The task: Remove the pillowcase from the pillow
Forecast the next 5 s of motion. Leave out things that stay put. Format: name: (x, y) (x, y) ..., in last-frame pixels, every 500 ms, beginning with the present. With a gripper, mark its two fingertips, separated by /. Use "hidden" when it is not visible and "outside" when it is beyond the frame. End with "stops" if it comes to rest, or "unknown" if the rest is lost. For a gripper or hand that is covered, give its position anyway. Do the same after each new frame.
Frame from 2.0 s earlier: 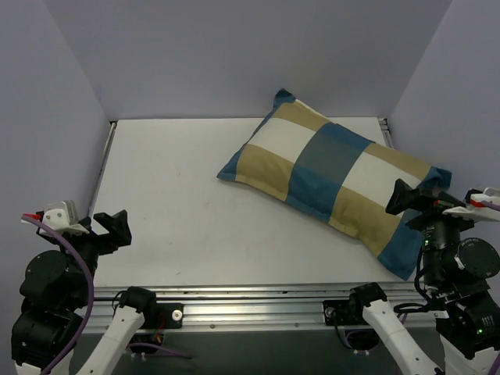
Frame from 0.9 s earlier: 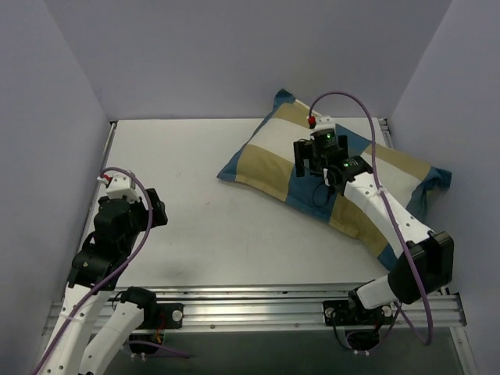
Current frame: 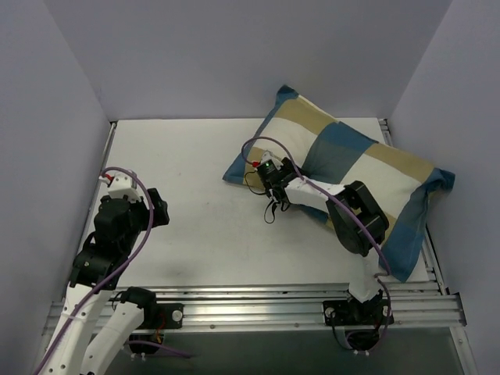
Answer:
blue, tan and cream checked pillowcase: (342, 177) (298, 177) (235, 175) (278, 169) (283, 168) (284, 167) (285, 164) (286, 162) (222, 177) (217, 187) (243, 163)
robot's left gripper: (137, 207)/(166, 203) (135, 206)/(165, 201) (93, 182)/(129, 180) (121, 195)/(154, 194) (132, 211)/(162, 207) (109, 217)/(139, 205) (108, 217)/(137, 205) (105, 218)/(135, 205) (108, 215)/(138, 204) (110, 197)/(142, 193) (138, 204)/(167, 201)
robot's right gripper: (300, 181)/(306, 174) (265, 171)/(265, 171) (222, 157)/(222, 157) (244, 134)/(259, 135) (228, 189)/(251, 169) (253, 210)/(265, 190) (266, 197)/(274, 180) (274, 179)/(274, 179) (224, 151)/(224, 151) (230, 156)/(230, 156) (285, 138)/(304, 142)

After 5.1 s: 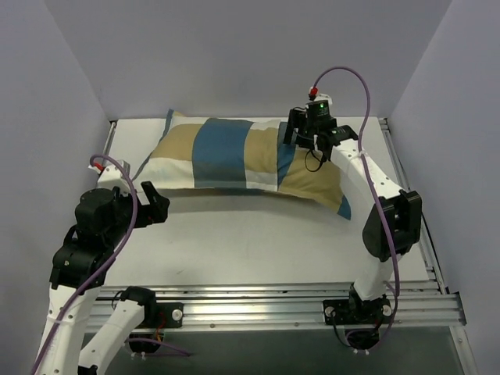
blue, tan and cream checked pillowcase: (247, 159) (247, 162) (246, 163) (242, 167) (232, 172) (225, 200) (225, 201) (225, 202) (225, 202) (224, 202) (219, 205)
robot's left gripper: (140, 205)/(169, 201) (159, 179)/(186, 174) (180, 132)/(203, 125) (174, 162)/(195, 151) (165, 170)/(186, 157) (152, 197)/(176, 183) (196, 163)/(223, 161) (202, 184)/(228, 180) (202, 186)/(227, 181) (201, 189)/(225, 183) (198, 192)/(222, 185)
robot's right gripper: (285, 138)/(306, 142) (303, 150)/(330, 155) (301, 180)/(326, 186) (292, 179)/(316, 183) (288, 196)/(288, 196) (290, 214)/(299, 214) (274, 184)/(294, 181) (259, 191)/(283, 183) (252, 194)/(277, 184) (264, 186)/(283, 181) (302, 182)/(303, 182)

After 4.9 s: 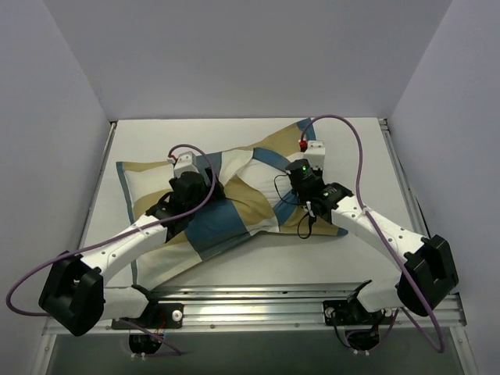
blue, tan and cream checked pillowcase: (220, 205) (214, 206) (213, 209) (213, 211) (208, 212) stops
white pillow: (220, 203) (216, 205) (214, 208) (213, 209) (208, 211) (208, 219) stops
robot's left gripper: (198, 192)/(222, 185) (215, 187)/(242, 193) (252, 170)/(277, 183) (251, 181)/(275, 188) (256, 189)/(256, 189) (248, 203)/(248, 203) (255, 189)/(255, 189) (258, 183)/(258, 183) (256, 192)/(256, 192) (239, 197)/(239, 197) (230, 196)/(230, 196)
robot's right gripper: (302, 181)/(307, 181) (287, 184)/(287, 184) (280, 187)/(280, 187) (276, 190)/(276, 190) (285, 192)/(285, 192) (291, 196)/(291, 196) (282, 194)/(293, 195) (274, 199)/(293, 201) (298, 202)/(298, 202) (297, 204)/(297, 204) (300, 207)/(300, 207)

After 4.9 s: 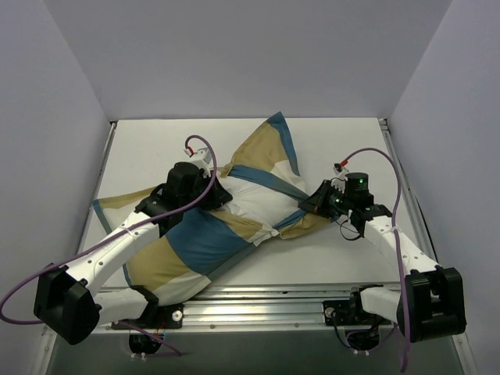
blue, tan and cream checked pillowcase: (208, 216) (209, 215) (209, 214) (208, 213) (206, 214) (205, 218) (204, 220) (204, 221) (205, 224) stops
white pillow: (209, 218) (211, 217) (211, 215) (210, 215) (207, 215) (205, 219) (204, 222) (203, 223) (204, 226) stops
robot's left gripper: (229, 196)/(229, 195) (236, 190)/(253, 196) (277, 183)/(297, 198) (278, 187)/(302, 194) (285, 197)/(286, 197) (273, 199)/(274, 199) (261, 203)/(261, 203) (250, 198)/(250, 198) (250, 208)/(251, 208) (255, 220)/(255, 220) (256, 219)/(256, 219)
robot's right gripper: (301, 206)/(301, 206) (301, 206)/(301, 206) (302, 201)/(302, 201) (298, 199)/(298, 199) (293, 203)/(293, 203) (297, 200)/(297, 200) (299, 203)/(299, 203) (296, 203)/(296, 203) (297, 206)/(301, 207) (284, 187)/(306, 184) (259, 193)/(279, 183)

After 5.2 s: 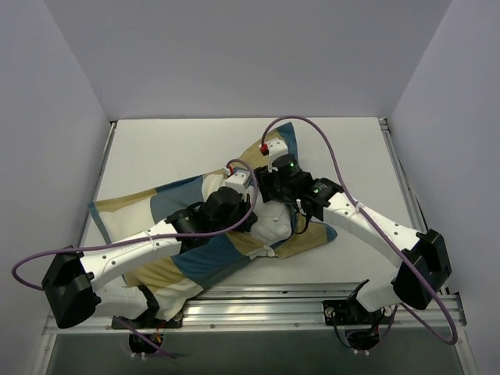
blue, tan and cream checked pillowcase: (205, 227) (222, 225) (223, 223) (225, 211) (223, 205) (223, 205) (222, 205) (221, 204) (220, 201) (223, 200) (218, 196)
white pillow: (205, 229) (214, 227) (216, 220) (217, 202) (220, 198) (220, 198) (218, 199) (217, 199) (222, 196) stops
robot's left gripper: (255, 218)/(256, 218) (252, 221)/(253, 221) (238, 225)/(239, 225) (228, 204)/(248, 211) (264, 179)/(285, 201) (281, 188)/(298, 202) (274, 200)/(275, 200) (246, 205)/(247, 205) (250, 198)/(256, 203) (206, 182)/(234, 183) (184, 205)/(210, 197)
robot's right gripper: (263, 187)/(276, 181) (295, 175)/(295, 175) (298, 189)/(298, 189) (303, 201)/(303, 201) (303, 199)/(303, 199) (303, 200)/(303, 200) (300, 198)/(300, 198) (297, 201)/(297, 201) (301, 203)/(304, 204) (306, 180)/(330, 183) (265, 210)/(284, 205)

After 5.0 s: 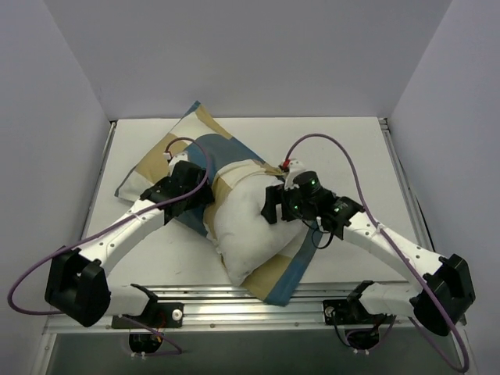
blue, tan and cream checked pillowcase: (217, 195) (248, 195) (254, 195) (255, 195) (256, 196) (256, 199) (259, 206) stops
white pillow: (224, 195) (247, 182) (253, 180) (255, 183) (254, 185) (251, 193) (252, 207) stops
robot's left gripper: (185, 202)/(211, 195) (196, 162)/(223, 159) (225, 173)/(251, 186) (230, 190)/(254, 199) (242, 197)/(242, 197) (223, 196)/(224, 196) (212, 217)/(224, 220) (203, 189)/(227, 190) (221, 205)/(221, 205) (219, 203)/(219, 203) (215, 203)/(215, 203)
robot's right gripper: (261, 215)/(280, 209) (240, 237)/(257, 228) (277, 191)/(300, 187) (267, 190)/(288, 185) (277, 185)/(278, 185) (291, 180)/(291, 180) (292, 198)/(292, 198) (295, 204)/(298, 204) (280, 201)/(291, 199) (239, 173)/(259, 162) (243, 170)/(243, 170)

